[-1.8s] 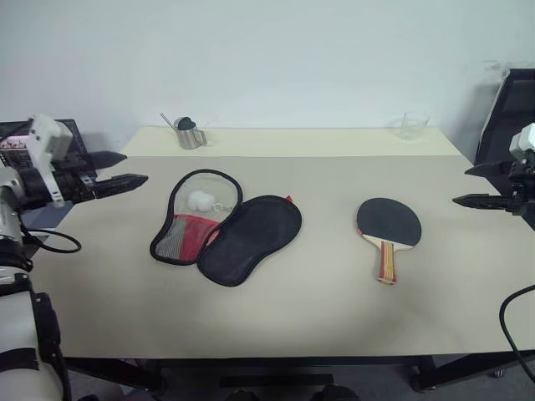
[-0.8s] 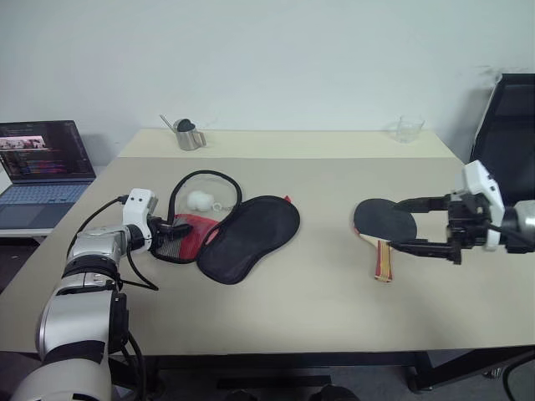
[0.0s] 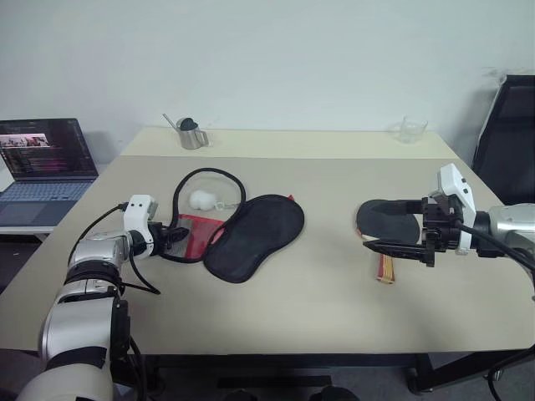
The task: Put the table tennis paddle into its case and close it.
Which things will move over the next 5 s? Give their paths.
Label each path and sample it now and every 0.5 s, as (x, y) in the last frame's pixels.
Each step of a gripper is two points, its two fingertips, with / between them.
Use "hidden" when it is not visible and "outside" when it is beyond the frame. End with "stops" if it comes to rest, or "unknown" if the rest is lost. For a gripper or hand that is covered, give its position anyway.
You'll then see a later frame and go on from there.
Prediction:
red and black paddle case: (230, 226) (259, 212) (278, 210) (289, 210) (297, 212) (295, 212) (291, 212) (289, 212) (286, 213) stops
table tennis paddle: (387, 233) (391, 234) (395, 235) (397, 236) (397, 236) (394, 236) (391, 234) (389, 233) (385, 232) (374, 204) (342, 169)
white zipper charm: (203, 200) (220, 195) (239, 193) (249, 192) (256, 191) (254, 192) (249, 192) (246, 192) (244, 193) stops
left gripper: (186, 230)/(189, 232) (216, 224)/(219, 227) (235, 222)/(238, 225) (246, 223)/(248, 225) (257, 224)/(260, 226) (251, 217)/(255, 225) (240, 209)/(246, 223) (238, 204)/(244, 220) (239, 201)/(246, 218) (236, 202)/(244, 218) (232, 203)/(239, 220)
right gripper: (371, 209)/(363, 243) (371, 209)/(362, 242) (370, 209)/(362, 242) (370, 210)/(361, 244) (369, 211)/(360, 244) (380, 222)/(369, 247) (393, 237)/(380, 251) (397, 247)/(378, 255) (393, 249)/(377, 253) (382, 222)/(370, 225) (349, 188)/(337, 190)

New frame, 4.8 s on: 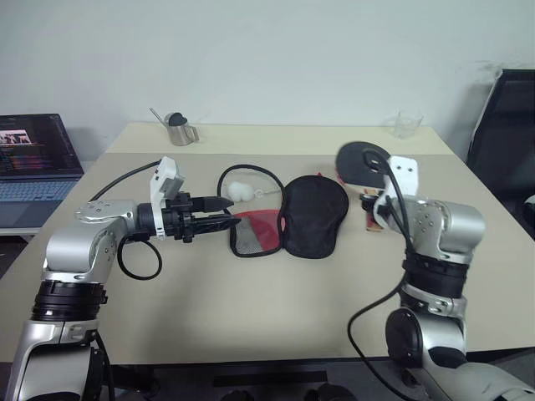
table tennis paddle: (366, 176) (334, 176) (322, 186) (316, 188) (314, 195) (312, 200) (311, 203) (308, 207) (306, 207) stops
left gripper: (234, 203)/(242, 220) (228, 205)/(236, 222) (223, 209)/(232, 226) (222, 214)/(232, 231) (221, 215)/(230, 231) (221, 216)/(229, 233) (220, 217)/(229, 233) (218, 217)/(227, 232) (214, 214)/(225, 229) stops
right gripper: (373, 195)/(361, 198) (339, 193)/(328, 195) (325, 201)/(314, 202) (320, 202)/(309, 204) (318, 210)/(308, 211) (316, 216)/(305, 217) (314, 220)/(302, 221) (311, 220)/(294, 222) (306, 218)/(283, 219) (305, 221)/(286, 223) (304, 224)/(289, 227)

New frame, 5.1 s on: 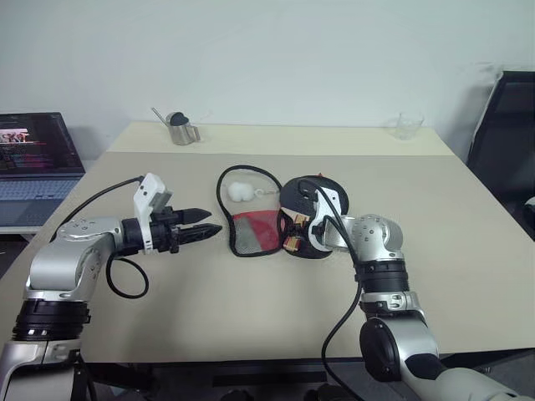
table tennis paddle: (303, 207) (301, 205) (300, 203) (303, 199) (305, 200) (305, 202) (305, 203) (304, 203) (302, 201) (303, 197) (308, 196)
right gripper: (304, 225)/(289, 228) (306, 224)/(295, 225) (306, 221)/(295, 222) (313, 213)/(301, 215) (321, 203)/(307, 209) (320, 203)/(303, 210) (319, 218)/(303, 223) (318, 226)/(305, 230) (315, 224)/(305, 228) (316, 217)/(304, 221) (319, 214)/(307, 217)

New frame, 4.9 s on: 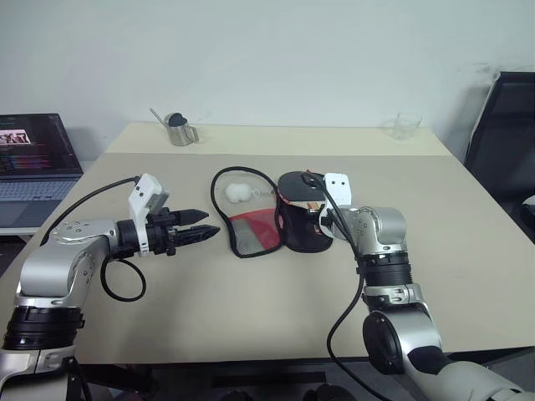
red and black paddle case: (278, 211) (279, 211) (279, 211) (278, 211) (278, 211) (278, 211) (284, 208) (288, 205) (309, 206) (314, 209) (311, 210)
table tennis paddle: (308, 195) (311, 196) (311, 202) (311, 205) (311, 205) (311, 205) (315, 205) (316, 205) (319, 206) (315, 205) (312, 205)
left gripper: (209, 215)/(221, 229) (209, 215)/(221, 228) (209, 215)/(221, 228) (207, 214)/(218, 225) (203, 212)/(210, 218) (199, 210)/(202, 211) (212, 202)/(214, 205) (240, 200)/(242, 202) (289, 186)/(292, 188) (300, 185)/(303, 187) (273, 194)/(276, 197)
right gripper: (318, 214)/(307, 217) (321, 214)/(309, 217) (323, 218)/(307, 222) (327, 212)/(307, 218) (332, 195)/(309, 205) (336, 177)/(312, 191) (333, 178)/(313, 198) (328, 178)/(312, 206) (350, 162)/(334, 193) (362, 164)/(342, 187) (353, 189)/(338, 200)

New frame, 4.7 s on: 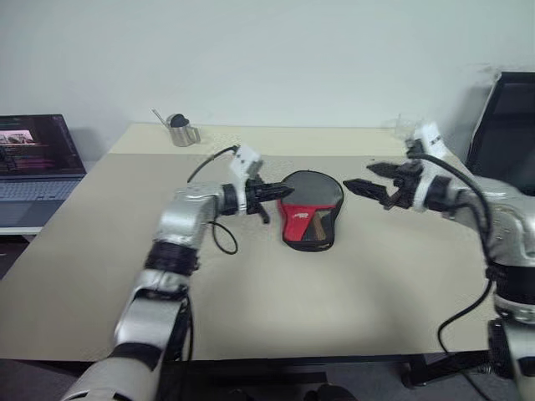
red and black paddle case: (311, 210) (310, 210) (309, 210) (309, 211) (309, 211) (308, 211) (308, 211) (310, 211) (313, 222) (313, 246) (311, 268)
table tennis paddle: (313, 205) (312, 205) (311, 205) (311, 205) (310, 205) (309, 205) (309, 205) (312, 205) (315, 216) (314, 239) (313, 259)
white zipper charm: hidden (242, 191) (241, 192) (241, 192) (241, 192) (240, 192) (240, 192) (241, 192) (244, 190) (252, 193) (259, 201)
left gripper: (292, 188)/(295, 190) (261, 199)/(264, 202) (241, 209)/(244, 212) (235, 213)/(238, 216) (236, 214)/(239, 217) (239, 216)/(242, 218) (241, 217)/(244, 220) (242, 218)/(244, 221) (241, 220)/(243, 222) (242, 228)/(244, 230) (237, 245)/(239, 248)
right gripper: (366, 166)/(343, 183) (345, 204)/(335, 212) (329, 212)/(325, 215) (336, 207)/(333, 211) (332, 209)/(328, 212) (318, 212)/(313, 218) (318, 216)/(313, 223) (321, 216)/(318, 221) (326, 231)/(323, 235) (329, 261)/(326, 265) (330, 287)/(328, 291)

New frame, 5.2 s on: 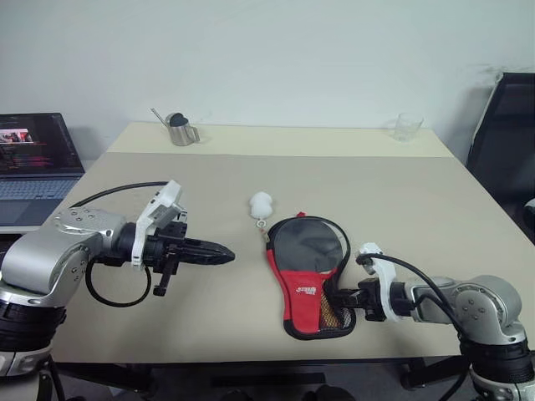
left gripper: (233, 254)/(235, 257) (231, 252)/(231, 271) (222, 235)/(227, 269) (208, 211)/(223, 237) (222, 184)/(246, 197) (241, 197)/(263, 208) (254, 207)/(273, 215) (263, 213)/(277, 218) (272, 213)/(280, 216) (280, 210)/(285, 214) (287, 208)/(291, 211)
right gripper: (331, 295)/(329, 299) (328, 305)/(325, 310) (348, 291)/(326, 309) (369, 262)/(353, 281) (324, 228)/(302, 243) (303, 243)/(286, 245) (290, 252)/(278, 252) (280, 253)/(274, 255) (279, 258)/(274, 260) (278, 263)/(274, 265) (278, 267)/(273, 269)

